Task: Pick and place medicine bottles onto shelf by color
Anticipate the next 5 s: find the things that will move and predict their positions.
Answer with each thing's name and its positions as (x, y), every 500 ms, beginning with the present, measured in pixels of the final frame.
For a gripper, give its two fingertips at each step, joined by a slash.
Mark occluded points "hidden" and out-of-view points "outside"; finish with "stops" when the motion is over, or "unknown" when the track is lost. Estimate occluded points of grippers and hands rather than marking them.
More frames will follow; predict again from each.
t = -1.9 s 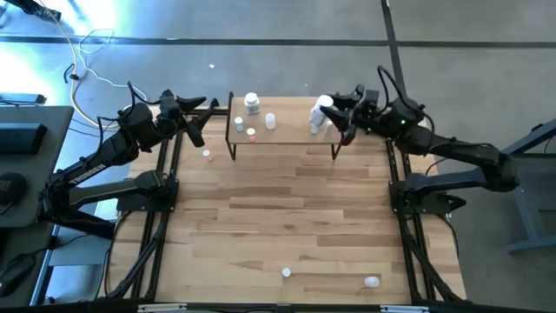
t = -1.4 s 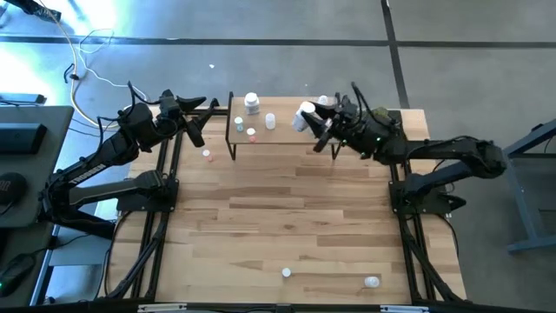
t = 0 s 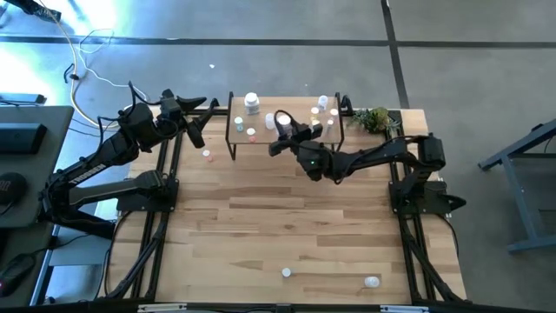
robot's left gripper: (207, 99)/(215, 110) (208, 99)/(216, 110) (208, 99)/(216, 110) (208, 99)/(216, 110) (208, 117)/(215, 129) (201, 137)/(207, 148) (199, 142)/(206, 152) (201, 146)/(211, 151) (198, 154)/(209, 156) stops
robot's right gripper: (278, 121)/(287, 118) (280, 123)/(289, 120) (280, 121)/(290, 117) (279, 120)/(292, 115) (280, 120)/(293, 114) (294, 104)/(308, 97) (312, 85)/(328, 78) (311, 82)/(326, 74) stops

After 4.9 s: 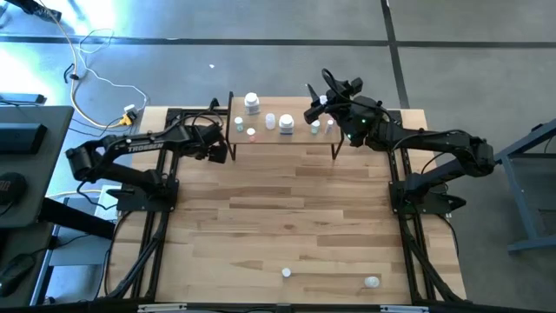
robot's left gripper: (200, 152)/(211, 155) (201, 153)/(212, 156) (202, 153)/(209, 155) (204, 154)/(209, 156) (205, 149)/(210, 151) (205, 132)/(210, 133) (205, 102)/(211, 102) (209, 76)/(215, 77) (224, 83)/(229, 85) (230, 94)/(235, 96) (230, 99)/(235, 102)

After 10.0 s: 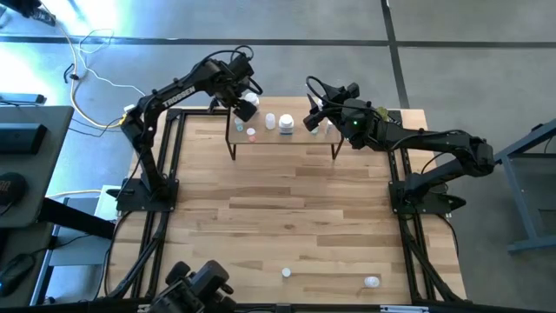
robot's left gripper: (232, 105)/(241, 112) (233, 106)/(241, 113) (233, 105)/(241, 113) (231, 99)/(239, 107) (233, 94)/(241, 103) (253, 108)/(259, 118) (256, 131)/(262, 140) (254, 148)/(259, 156) (249, 165)/(252, 175) (247, 177)/(248, 187) (246, 184)/(246, 195)
robot's right gripper: (307, 94)/(321, 84) (307, 94)/(321, 84) (310, 92)/(324, 83) (311, 91)/(325, 82) (309, 95)/(323, 86) (316, 102)/(328, 92) (335, 112)/(347, 104) (345, 157)/(354, 151) (357, 194)/(368, 190) (367, 229)/(377, 223) (373, 259)/(383, 252)

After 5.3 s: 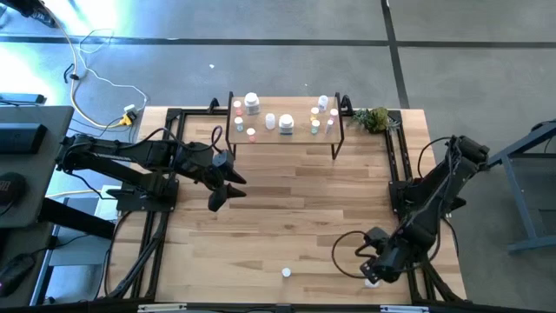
slim white bottle: (372, 282) hidden hidden hidden hidden hidden hidden (293, 178) (292, 166) (291, 150) (290, 148)
robot's left gripper: (246, 184)/(246, 195) (247, 180)/(247, 191) (247, 180)/(248, 191) (247, 180)/(248, 191) (246, 180)/(248, 191) (247, 180)/(248, 191) (247, 176)/(248, 188) (248, 170)/(249, 181) (259, 150)/(262, 161) (273, 140)/(276, 152) (277, 139)/(280, 151)
robot's right gripper: (375, 273)/(386, 265) (373, 284)/(383, 276) (369, 285)/(379, 277) (372, 285)/(379, 279) (368, 289)/(373, 285) (343, 269)/(349, 264) (316, 236)/(321, 231) (298, 193)/(302, 187) (294, 156)/(298, 151) (295, 148)/(297, 142) (294, 147)/(296, 141)

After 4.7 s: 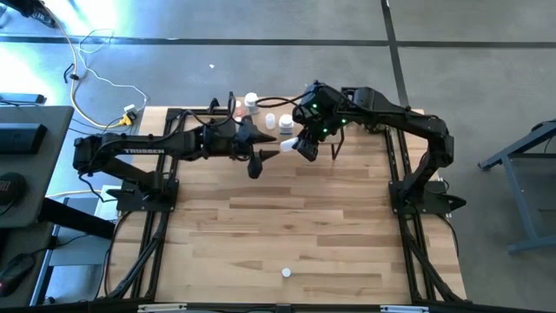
slim white bottle: (290, 144) (289, 150) (287, 154) (284, 159) (284, 160) (283, 150) (283, 138) (276, 117) (268, 93) (265, 85) (264, 88)
robot's left gripper: (276, 140)/(279, 152) (278, 139)/(281, 151) (281, 149)/(282, 160) (282, 156)/(282, 167) (282, 159)/(282, 167) (282, 158)/(282, 166) (280, 142)/(282, 150) (275, 113)/(279, 120) (266, 89)/(271, 95) (264, 83)/(269, 90) (264, 84)/(270, 90)
robot's right gripper: (294, 147)/(296, 142) (293, 149)/(296, 143) (292, 157)/(293, 152) (289, 162)/(290, 157) (288, 162)/(289, 157) (287, 159)/(290, 149) (286, 135)/(291, 126) (281, 98)/(288, 90) (277, 68)/(284, 59) (270, 71)/(276, 61) (266, 76)/(272, 69)

